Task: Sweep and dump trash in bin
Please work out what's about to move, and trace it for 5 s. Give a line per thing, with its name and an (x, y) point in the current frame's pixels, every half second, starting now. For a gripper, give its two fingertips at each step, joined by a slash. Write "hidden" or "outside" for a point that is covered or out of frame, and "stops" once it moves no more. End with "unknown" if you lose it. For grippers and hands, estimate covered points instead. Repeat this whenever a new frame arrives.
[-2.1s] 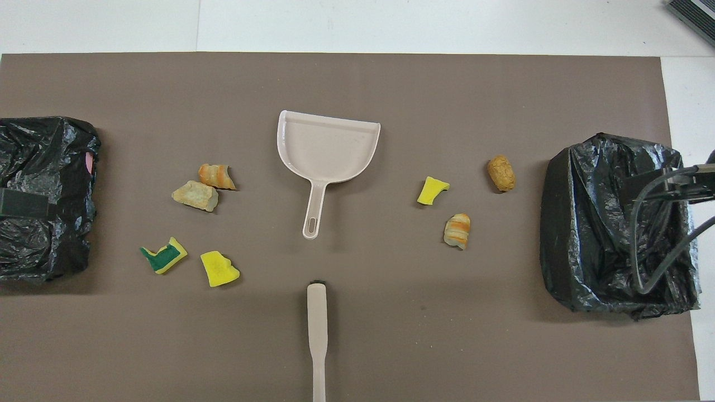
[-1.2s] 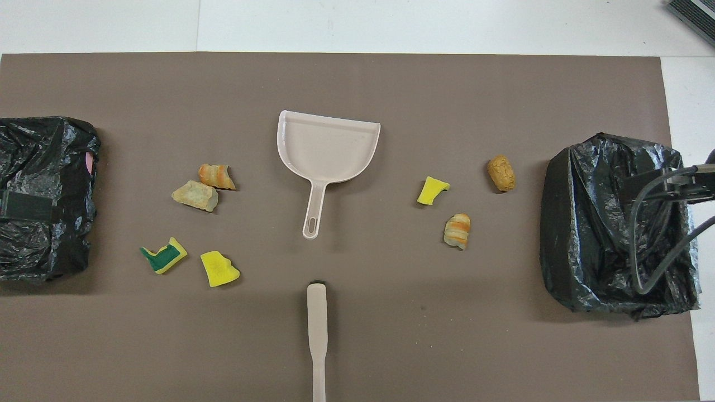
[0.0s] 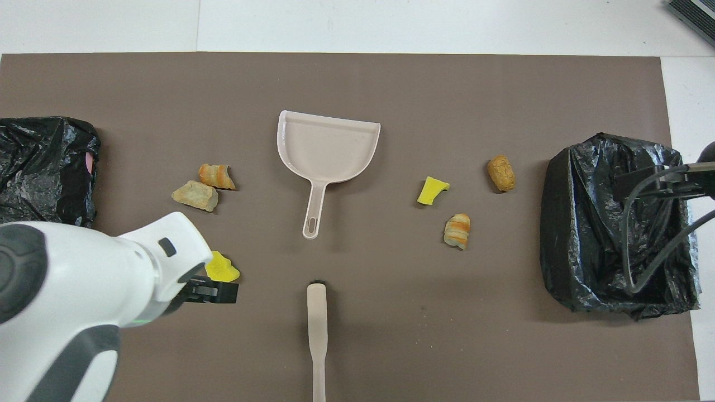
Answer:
beige hand brush: (317, 345) (317, 345) (317, 345) (317, 345) (314, 346) (310, 347) (262, 345) (180, 308) (131, 270) (112, 257) (107, 258)
robot's left gripper: (227, 290)/(172, 283) (313, 342)/(264, 336) (343, 377)/(300, 372) (340, 382)/(300, 378) (321, 383)/(309, 382) (315, 380)/(303, 380) (269, 378)/(255, 379) (190, 343)/(175, 345) (133, 300)/(118, 302) (118, 290)/(104, 292) (117, 290)/(103, 292)
robot's right gripper: (685, 191)/(620, 193) (681, 192)/(616, 194) (657, 191)/(593, 195) (579, 174)/(524, 183) (549, 168)/(496, 174) (491, 165)/(441, 167) (461, 165)/(413, 164) (392, 187)/(346, 181) (347, 204)/(305, 197) (332, 207)/(307, 204) (332, 200)/(318, 200)

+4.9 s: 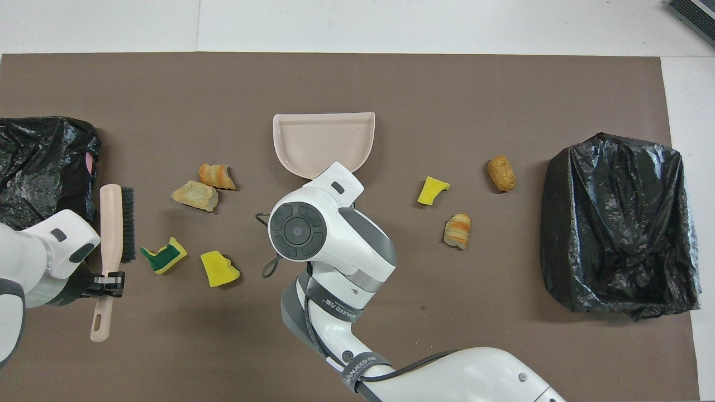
beige dustpan: (324, 157) (329, 151) (351, 162) (373, 209) (374, 216) (370, 221) stops
beige hand brush: (109, 257) (101, 262) (106, 278) (118, 290) (146, 286) (197, 279) (218, 275) (199, 295) (240, 306) (273, 286) (292, 250)
green and yellow sponge piece: (164, 256) (164, 256) (164, 256) (164, 256) (174, 256) (220, 248) (241, 245) (223, 265) (256, 264) (285, 246) (309, 213)
yellow sponge piece: (219, 269) (219, 269) (219, 269) (219, 269) (219, 269) (240, 272) (257, 274) (262, 274) (276, 279) (299, 275) (312, 250)
robot's left gripper: (117, 290)/(103, 292) (109, 295)/(95, 297) (115, 308)/(102, 311) (128, 317)/(114, 321) (155, 314)/(142, 316) (203, 305)/(191, 306) (242, 298)/(231, 300) (219, 320)/(206, 326) (260, 327)/(249, 333) (294, 307)/(284, 313) (317, 264)/(307, 270)
robot's right gripper: (330, 203)/(317, 203) (343, 195)/(329, 197) (390, 191)/(377, 200) (419, 214)/(413, 228) (421, 203)/(421, 217) (417, 208)/(419, 222) (412, 210)/(414, 224) stops

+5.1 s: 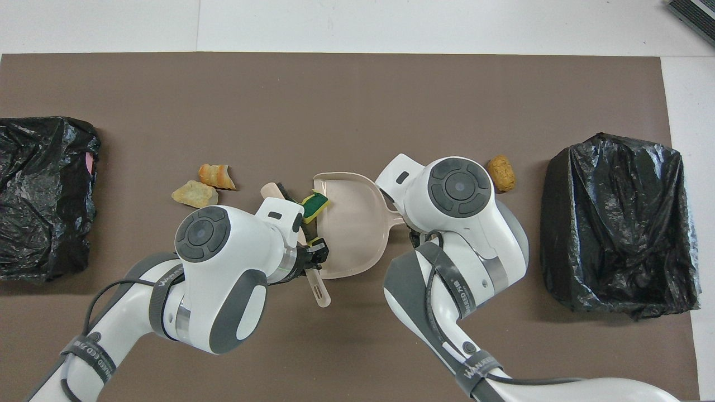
beige hand brush: (295, 243) (297, 273) (259, 237) (180, 216) (174, 213) (223, 222) (277, 255) (255, 282) (251, 302) (281, 297) (281, 253)
green and yellow sponge piece: (313, 208) (318, 210) (312, 204) (312, 204) (312, 204) (312, 204) (331, 207) (331, 207) (334, 209) (339, 213) (340, 214)
yellow sponge piece: (314, 246) (309, 277) (303, 288) (303, 288) (303, 288) (303, 288) (303, 288) (303, 288) (302, 287) (302, 286) (308, 278)
orange striped croissant piece: (217, 175) (217, 175) (217, 175) (217, 175) (217, 175) (252, 184) (308, 207) (306, 209) (306, 209) (307, 211) (310, 206)
pale bread chunk: (195, 195) (195, 195) hidden (195, 195) (200, 196) (241, 211) (297, 237) (298, 241) (298, 241) (298, 241) (296, 232)
robot's left gripper: (318, 263)/(308, 269) (309, 300)/(297, 301) (272, 263)/(260, 265) (191, 240)/(178, 244) (185, 241)/(173, 243) (228, 250)/(217, 250) (283, 282)/(271, 282) (263, 293)/(251, 298) (284, 333)/(274, 342) (314, 317)/(306, 326) (311, 259)/(304, 268)

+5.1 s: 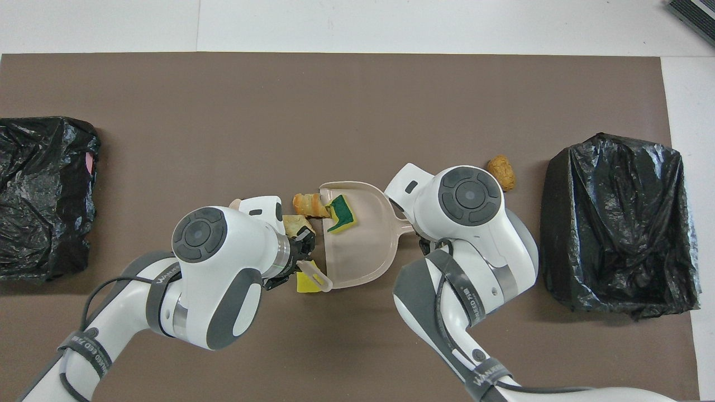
beige dustpan: (374, 232) (374, 232) (374, 232) (374, 232) (374, 232) (374, 232) (374, 232) (373, 232) (370, 232) (371, 231) (418, 208)
beige hand brush: (279, 243) (267, 262) (285, 269) (308, 269) (318, 266) (308, 277) (297, 295) (327, 296) (314, 305) (295, 293) (298, 309)
green and yellow sponge piece: (340, 214) (340, 214) (341, 214) (348, 210) (354, 207) (354, 207) (354, 207) (354, 208) (354, 208) (355, 206) (400, 184)
yellow sponge piece: (309, 276) (309, 276) (311, 275) (321, 268) (326, 265) (325, 265) (324, 265) (347, 256) (347, 258) (348, 257) (392, 237)
orange striped croissant piece: (311, 204) (311, 204) (312, 204) (320, 201) (327, 199) (326, 200) (325, 200) (324, 201) (321, 201) (322, 199) (362, 175)
pale bread chunk: (296, 230) (296, 232) (301, 232) (319, 230) (332, 228) (330, 229) (327, 230) (330, 227) (330, 228) (330, 226) (373, 204)
robot's left gripper: (308, 256)/(301, 265) (284, 285)/(272, 289) (296, 295)/(285, 297) (327, 294)/(316, 297) (332, 291)/(321, 293) (295, 303)/(283, 307) (313, 319)/(302, 323) (348, 319)/(337, 323) (325, 331)/(313, 334) (293, 309)/(281, 311) (303, 341)/(290, 343)
robot's right gripper: (420, 218)/(422, 232) (420, 218)/(422, 232) (420, 219)/(422, 233) (420, 219)/(422, 233) (420, 219)/(422, 233) (420, 219)/(422, 233) (420, 219)/(422, 232) (419, 219)/(421, 233) (417, 220)/(419, 234) (425, 213)/(427, 227) (480, 186)/(483, 202)

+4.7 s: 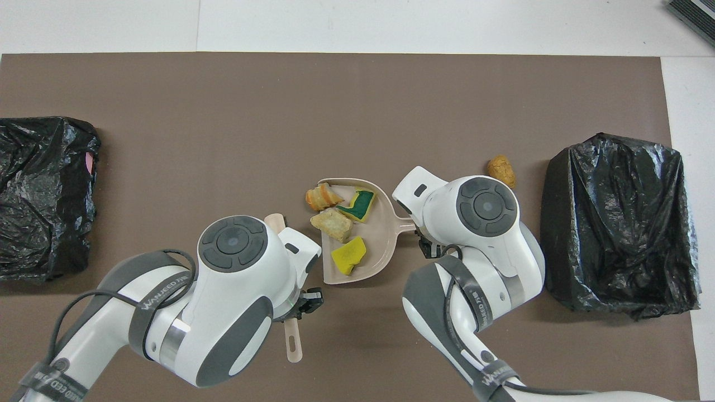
beige dustpan: (373, 229) (460, 189) (539, 177) (638, 196) (696, 218) (714, 241) (711, 241) (714, 230) (712, 222) (688, 217) (604, 200)
beige hand brush: (285, 285) (311, 331) (317, 340) (318, 346) (318, 340) stops
green and yellow sponge piece: (356, 204) (441, 165) (518, 150) (615, 165) (675, 191) (692, 214) (679, 213) (667, 201) (617, 193) (602, 192) (602, 192)
yellow sponge piece: (349, 256) (433, 220) (509, 209) (606, 229) (664, 251) (681, 272) (663, 268) (641, 273) (635, 275) stops
orange striped croissant piece: (323, 197) (398, 156) (472, 140) (564, 156) (591, 196) (600, 216) stops
pale bread chunk: (331, 224) (413, 185) (490, 172) (587, 190) (643, 212) (653, 231) (636, 216) (635, 211) (637, 210) (637, 210) hidden
robot's left gripper: (290, 313)/(277, 316) (320, 362)/(308, 364) (323, 369)/(311, 371) (325, 374)/(313, 375) (326, 370)/(314, 370) (338, 364)/(297, 366) (332, 319)/(289, 327) (272, 267)/(229, 275) (190, 250)/(147, 254) (126, 234)/(75, 237) (71, 222)/(8, 225)
robot's right gripper: (449, 200)/(450, 214) (517, 175)/(519, 190) (607, 161)/(609, 178) (714, 182)/outside outside outside outside outside outside outside (683, 226)/(670, 240)

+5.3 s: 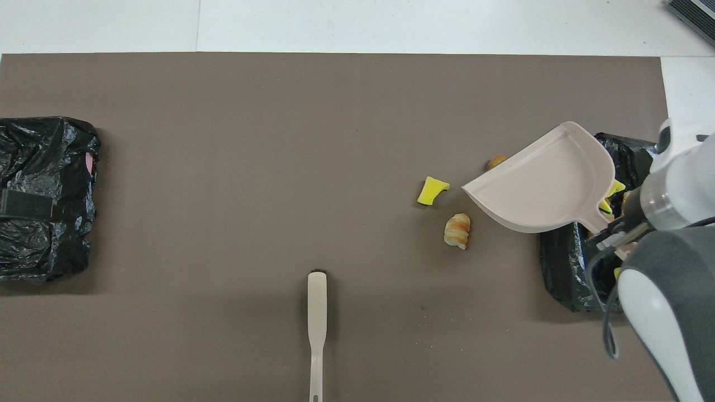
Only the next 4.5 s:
beige dustpan: (554, 190) (524, 183) (387, 164) (330, 156) (323, 153) stops
robot's left gripper: (54, 213)/outside (61, 208)/outside (64, 210)/outside (63, 201)/outside (63, 202)/outside (63, 202)/outside (75, 191)/(10, 193) (214, 152)/(161, 158) (302, 168)/(258, 170) (330, 186)/(289, 189)
robot's right gripper: (619, 230)/(603, 240) (497, 208)/(481, 213) (399, 203)/(383, 204) (334, 197)/(320, 196) (333, 192)/(312, 191) (346, 189)/(302, 187) (342, 250)/(294, 250) (350, 322)/(303, 321) (337, 370)/(293, 367) (329, 371)/(307, 369)

